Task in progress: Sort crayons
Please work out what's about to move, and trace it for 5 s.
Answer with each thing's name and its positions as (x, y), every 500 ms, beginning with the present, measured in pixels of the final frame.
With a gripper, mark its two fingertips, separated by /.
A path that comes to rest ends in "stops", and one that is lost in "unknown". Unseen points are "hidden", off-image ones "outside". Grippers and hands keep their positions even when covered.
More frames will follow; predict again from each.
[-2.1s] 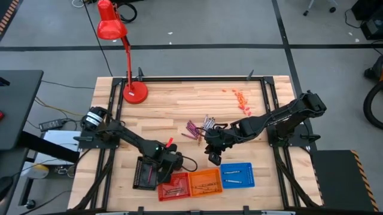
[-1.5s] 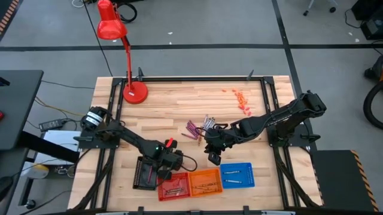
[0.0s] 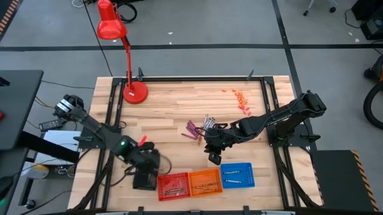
robot's left gripper: (153, 169)/(152, 170) (147, 169)/(147, 170) (147, 171)/(147, 172) (143, 174)/(144, 175) (146, 171)/(150, 175) (159, 152)/(162, 158) (176, 138)/(176, 144) (185, 133)/(184, 139) (188, 130)/(188, 136) (188, 136)/(188, 140) (187, 138)/(187, 139)

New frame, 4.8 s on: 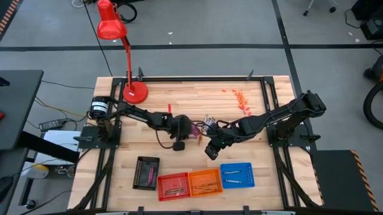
purple crayon: (189, 137) (186, 137) (172, 142) (164, 153) (157, 164) (152, 173) stops
robot's left gripper: (187, 138)/(187, 139) (185, 137)/(185, 138) (170, 143)/(170, 143) (151, 160)/(152, 161) (143, 165)/(144, 166) (142, 169)/(144, 170) (151, 171)/(154, 174) (172, 147)/(174, 150) (183, 134)/(182, 138) (189, 128)/(188, 132) (190, 128)/(189, 132)
robot's right gripper: (207, 148)/(208, 145) (207, 148)/(209, 145) (206, 147)/(208, 144) (204, 146)/(205, 144) (203, 146)/(205, 144) (203, 147)/(204, 144) (203, 147)/(204, 144) (201, 144)/(202, 141) (199, 142)/(201, 140) (201, 141)/(203, 140) (203, 141)/(205, 140)

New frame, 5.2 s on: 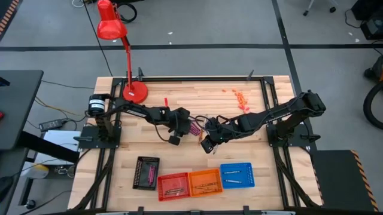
purple crayon: (190, 131) (190, 131) (188, 133) (184, 131) (181, 135) (178, 143) (172, 153) (161, 166) hidden (148, 170) (147, 168)
robot's left gripper: (190, 130)/(188, 134) (189, 132)/(188, 136) (187, 135)/(187, 135) (186, 131)/(186, 132) (182, 130)/(182, 131) (177, 144)/(177, 144) (172, 153)/(173, 153) (160, 166)/(160, 167) (150, 172)/(150, 173) (145, 167)/(145, 168) (144, 162)/(144, 163)

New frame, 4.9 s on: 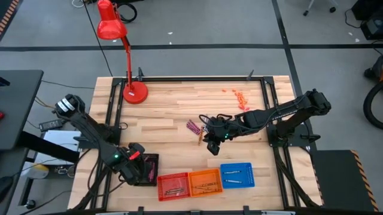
robot's left gripper: (143, 162)/(144, 162) (145, 164)/(146, 165) (148, 168)/(151, 170) (163, 168)/(166, 171) (176, 141)/(179, 144) (181, 136)/(183, 139) (181, 135)/(183, 139) (181, 136)/(183, 139) (180, 138)/(182, 142) stops
robot's right gripper: (203, 140)/(204, 137) (203, 140)/(204, 137) (202, 140)/(203, 137) (200, 138)/(202, 136) (205, 137)/(207, 135) (212, 142)/(215, 140) (216, 144)/(221, 142) (214, 139)/(219, 137) (214, 147)/(219, 145) (218, 150)/(220, 147) (220, 150)/(220, 150)

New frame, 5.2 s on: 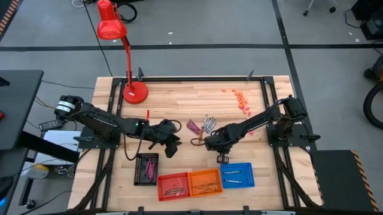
robot's left gripper: (180, 140)/(182, 143) (180, 139)/(182, 143) (180, 139)/(181, 143) (180, 139)/(182, 143) (181, 138)/(182, 143) (185, 135)/(186, 139) (186, 125)/(188, 128) (184, 132)/(186, 135) (179, 132)/(181, 136) (177, 118)/(179, 122) (179, 117)/(180, 120)
robot's right gripper: (221, 151)/(221, 150) (225, 154)/(225, 153) (234, 171)/(234, 170) (234, 174)/(234, 173) (236, 180)/(235, 177) (236, 172)/(236, 168) (223, 148)/(225, 144) (207, 132)/(209, 130) (206, 120)/(211, 119) (211, 126)/(217, 126) (211, 126)/(217, 127)

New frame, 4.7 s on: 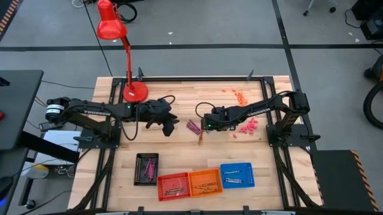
robot's left gripper: (177, 118)/(179, 121) (182, 115)/(183, 118) (183, 114)/(184, 117) (183, 114)/(184, 117) (183, 114)/(184, 117) (175, 118)/(177, 122) (171, 119)/(172, 123) stops

